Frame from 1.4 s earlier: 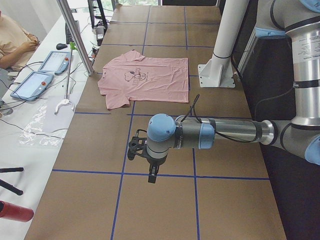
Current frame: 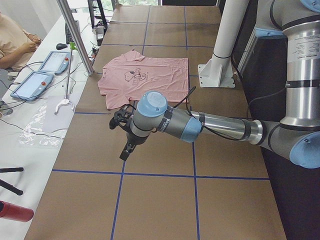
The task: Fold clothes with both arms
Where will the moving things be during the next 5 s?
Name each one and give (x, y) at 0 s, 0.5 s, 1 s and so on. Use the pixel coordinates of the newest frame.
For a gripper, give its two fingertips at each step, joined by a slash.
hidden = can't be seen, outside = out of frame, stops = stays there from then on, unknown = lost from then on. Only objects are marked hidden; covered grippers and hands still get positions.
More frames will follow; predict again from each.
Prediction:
robot's left gripper: (124, 158)/(134, 142) (106, 146)/(121, 133) (107, 143)/(122, 130) (108, 143)/(123, 131) (108, 143)/(123, 131) stops
robot's right gripper: outside outside (142, 12)/(142, 8) (133, 38)/(134, 34) (132, 48)/(133, 45) (133, 51)/(133, 47) (133, 51)/(133, 48) (132, 52)/(133, 49) (132, 52)/(133, 49) (131, 51)/(131, 51) (130, 54)/(130, 54)

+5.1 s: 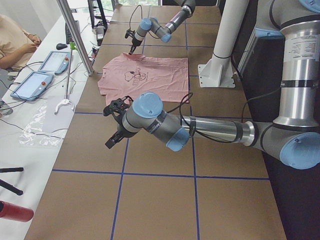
robot's left gripper: (110, 145)/(125, 132) (110, 145)/(125, 132) (110, 145)/(125, 132) (115, 141)/(128, 128) (115, 123)/(123, 111) (116, 107)/(120, 99) (112, 109)/(115, 102) (109, 111)/(111, 105) (109, 111)/(111, 106) (109, 111)/(111, 106) (110, 108)/(110, 108)
robot's right gripper: (130, 55)/(130, 55) (130, 62)/(130, 61) (127, 63)/(130, 58) (126, 51)/(128, 45) (130, 24)/(130, 19) (137, 14)/(135, 10) (138, 13)/(136, 9) stops

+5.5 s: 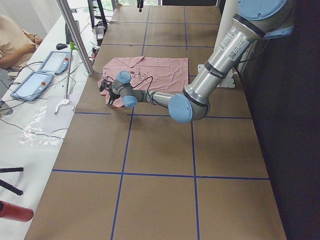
robot's left gripper: (111, 102)/(111, 102) (116, 90)/(116, 90) (120, 81)/(120, 81) (121, 82)/(121, 82) (125, 79)/(128, 71) (140, 79)/(144, 69) (157, 83)/(160, 73) (173, 94)/(174, 84) (181, 101)/(181, 94) (186, 103)/(185, 97) (186, 102)/(186, 98)
robot's right gripper: (140, 12)/(138, 8) (140, 12)/(138, 8) (140, 13)/(138, 9) (139, 12)/(138, 8) (141, 15)/(140, 12) (155, 29)/(156, 26) (174, 42)/(175, 38) (181, 47)/(182, 43) stops

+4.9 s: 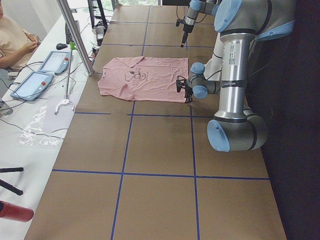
robot's right gripper: (181, 47)/(182, 43) (181, 47)/(182, 43) (181, 47)/(182, 43) (181, 47)/(182, 43) (182, 48)/(183, 44) (183, 55)/(185, 51) (184, 59)/(185, 56) (185, 59)/(186, 57) stops

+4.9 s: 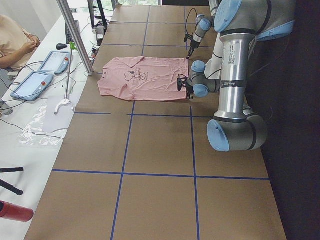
pink T-shirt: (145, 79) (145, 78) (150, 76) (156, 75) (156, 75) (153, 77) stops
robot's left gripper: (187, 98)/(187, 98) (188, 94)/(188, 94) (197, 71)/(197, 71) (196, 55)/(196, 55) (175, 68)/(175, 68) (151, 79)/(151, 79) (140, 87)/(140, 87) (136, 94)/(136, 94) (137, 98)/(137, 98) (137, 94)/(139, 89) (150, 95)/(152, 85)
robot's right gripper: (187, 59)/(187, 59) (186, 55)/(186, 55) (190, 31)/(190, 31) (190, 23)/(190, 23) (170, 33)/(170, 33) (148, 39)/(148, 39) (137, 49)/(137, 49) (135, 54)/(135, 54) (135, 54)/(135, 54) (135, 54)/(136, 51) (142, 46)/(142, 40)

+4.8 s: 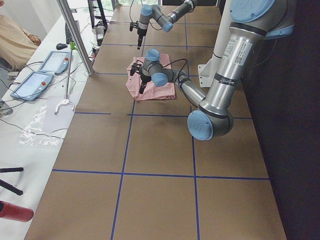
pink T-shirt: (150, 78) (150, 78) (150, 78) (150, 78) (150, 78) (146, 82) (142, 87) (139, 90) (136, 92) (134, 93) (134, 94)
robot's left gripper: (142, 93)/(145, 84) (159, 96)/(160, 87) (168, 98)/(168, 93) (172, 98)/(173, 94) (173, 96)/(173, 96) (165, 97)/(166, 97) (134, 107)/(134, 107) (106, 113)/(106, 113) (101, 119)/(105, 115) (99, 117)/(107, 109) (99, 116)/(107, 108)
robot's right gripper: (138, 49)/(139, 44) (143, 45)/(143, 39) (143, 45)/(143, 39) (143, 45)/(143, 39) (143, 45)/(143, 39) (143, 46)/(143, 40) (143, 46)/(143, 41) (143, 47)/(143, 41) (142, 49)/(143, 43) (136, 61)/(139, 57) (140, 73)/(142, 69)

